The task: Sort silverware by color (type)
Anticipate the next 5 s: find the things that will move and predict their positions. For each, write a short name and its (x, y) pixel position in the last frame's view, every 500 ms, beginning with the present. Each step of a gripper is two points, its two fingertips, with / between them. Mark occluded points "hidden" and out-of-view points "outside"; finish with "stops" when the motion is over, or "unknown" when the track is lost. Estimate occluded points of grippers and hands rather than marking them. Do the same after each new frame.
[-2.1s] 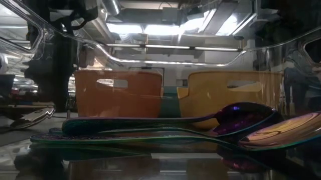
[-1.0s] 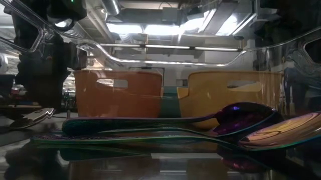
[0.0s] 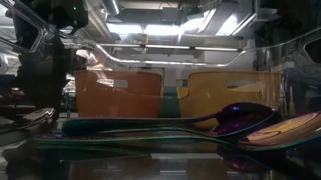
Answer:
robot's left gripper: (51, 122)/(51, 122) (43, 106)/(43, 106) (83, 62)/(83, 62) (146, 30)/(146, 30) (182, 26)/(182, 26) (215, 56)/(215, 56) (217, 84)/(217, 85) (213, 88)/(212, 89) (212, 89)/(211, 89) (213, 88)/(211, 90) (214, 87)/(210, 91)
robot's right gripper: (290, 61)/(277, 63) (290, 61)/(277, 63) (290, 61)/(277, 63) (290, 60)/(277, 62) (281, 22)/(268, 28) (270, 12)/(259, 18) stops

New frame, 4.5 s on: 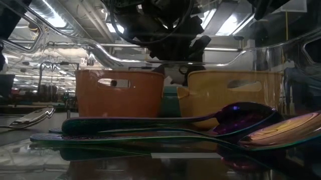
robot's left gripper: (213, 88)/(211, 90) (214, 87)/(210, 91) (218, 79)/(214, 83) (212, 34)/(211, 36) (185, 7)/(184, 7) (183, 12)/(181, 12) stops
robot's right gripper: (269, 11)/(258, 17) (269, 11)/(259, 17) (270, 11)/(259, 17) (279, 23)/(268, 27) (268, 65)/(259, 66) (263, 101)/(256, 100) (274, 108)/(265, 108) (274, 119)/(265, 119) (275, 122)/(266, 121) (272, 122)/(268, 122) (272, 122)/(271, 122)

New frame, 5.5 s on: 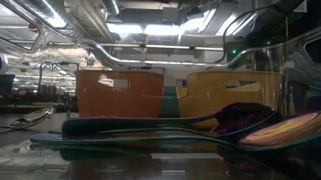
iridescent spoon with ornate handle: hidden hidden (225, 55) (204, 32) (190, 26) (182, 25) (180, 25) (179, 25) (180, 25) (180, 26) hidden
robot's left gripper: (170, 0)/(169, 1) outside outside (184, 6)/(187, 3) (185, 15)/(188, 14) (183, 17)/(186, 16) (183, 19)/(184, 18) (184, 18)/(184, 18) (183, 19)/(184, 19) (184, 19)/(184, 19) (194, 10)/(194, 10)
robot's right gripper: (273, 119)/(273, 119) (265, 100)/(265, 100) (225, 54)/(225, 55) (202, 11)/(202, 11) (193, 4)/(193, 4) (187, 3)/(187, 4) (186, 3)/(186, 3) (186, 3)/(186, 3) (185, 2)/(186, 6) (193, 23)/(193, 28) (212, 54)/(213, 56)

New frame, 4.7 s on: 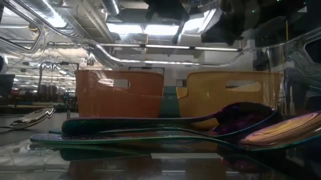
iridescent spoon with ornate handle: (180, 26) hidden hidden hidden hidden (169, 93) (189, 135) (186, 143) stops
robot's left gripper: (188, 17)/(188, 17) outside outside (155, 24)/(155, 24) (151, 53)/(151, 53) (148, 74)/(148, 72) (151, 76)/(151, 74) (152, 65)/(152, 62) outside outside outside
robot's right gripper: (202, 36)/(202, 39) (218, 61)/(218, 62) (220, 64)/(221, 65) (220, 64)/(221, 65) (220, 64)/(221, 65) (220, 64)/(221, 65) (222, 65)/(222, 66) (231, 74)/(231, 74) (245, 91)/(245, 91) (260, 109)/(259, 108) (258, 114)/(258, 113)

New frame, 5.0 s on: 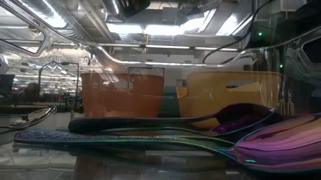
dark metal spoon: hidden hidden hidden hidden hidden hidden hidden hidden (206, 61) (203, 76) hidden
robot's left gripper: outside outside outside (100, 8)/(99, 7) (74, 26)/(73, 26) (50, 54)/(49, 54) (33, 81)/(33, 81) (25, 91)/(25, 91) (26, 91)/(26, 91) stops
robot's right gripper: (258, 114)/(258, 113) (261, 123)/(260, 120) (261, 122)/(260, 121) (260, 122)/(260, 122) (261, 119)/(261, 119) (254, 101)/(254, 101) (243, 75)/(243, 75) (219, 54)/(219, 54) (210, 62)/(210, 62) (205, 76)/(205, 76) (207, 100)/(207, 100)

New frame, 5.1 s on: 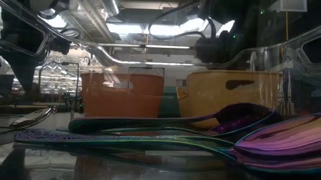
robot's left gripper: (28, 91)/(28, 91) (28, 91)/(28, 91) (28, 91)/(28, 91) (25, 91)/(25, 91) (15, 95)/(17, 96) (15, 99)/(17, 99) (11, 104)/(10, 105) outside outside outside (10, 112)/(10, 112)
robot's right gripper: (208, 103)/(208, 103) (209, 108)/(209, 108) (208, 107)/(210, 108) (208, 107)/(211, 108) (206, 80)/(209, 83) (206, 56)/(208, 60) (206, 53)/(208, 57) (206, 53)/(208, 57) (207, 53)/(209, 57) (211, 51)/(212, 56) (232, 40)/(232, 45)

